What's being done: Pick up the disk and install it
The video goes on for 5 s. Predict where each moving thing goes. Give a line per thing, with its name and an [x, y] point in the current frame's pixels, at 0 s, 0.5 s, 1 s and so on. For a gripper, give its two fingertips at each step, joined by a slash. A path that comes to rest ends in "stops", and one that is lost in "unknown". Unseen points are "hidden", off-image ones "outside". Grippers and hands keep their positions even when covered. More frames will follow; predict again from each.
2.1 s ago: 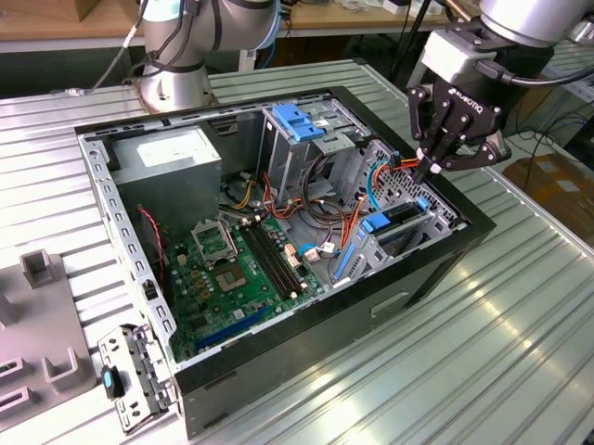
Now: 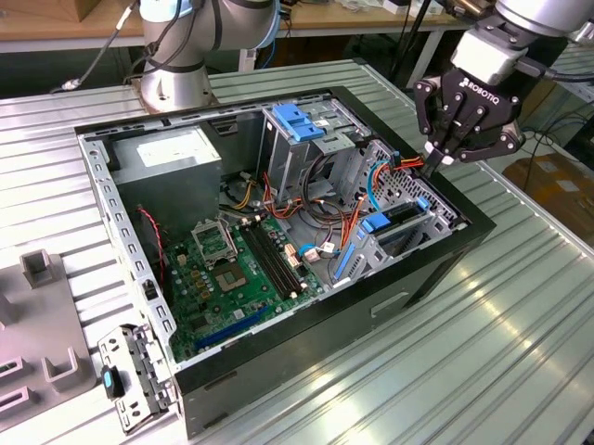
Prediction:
gripper: [431, 168]/[431, 169] [432, 167]/[432, 168] [438, 164]/[439, 164] [439, 161]/[439, 161] [439, 158]/[439, 158] [439, 157]/[439, 157] [439, 156]/[440, 156] [440, 154]/[440, 154] [439, 151]/[440, 152] [435, 147]/[440, 150] [434, 147]/[439, 149]

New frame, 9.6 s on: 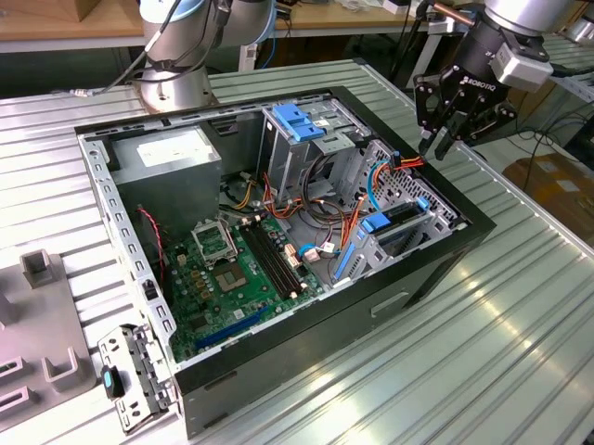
gripper: [423, 148]/[438, 152] [423, 148]/[438, 152] [423, 148]/[438, 152] [423, 148]/[438, 152] [423, 149]/[437, 153] [420, 154]/[434, 157] [413, 154]/[427, 157] [413, 154]/[427, 156] [414, 155]/[428, 157] [417, 155]/[425, 157] [420, 155]/[424, 155]

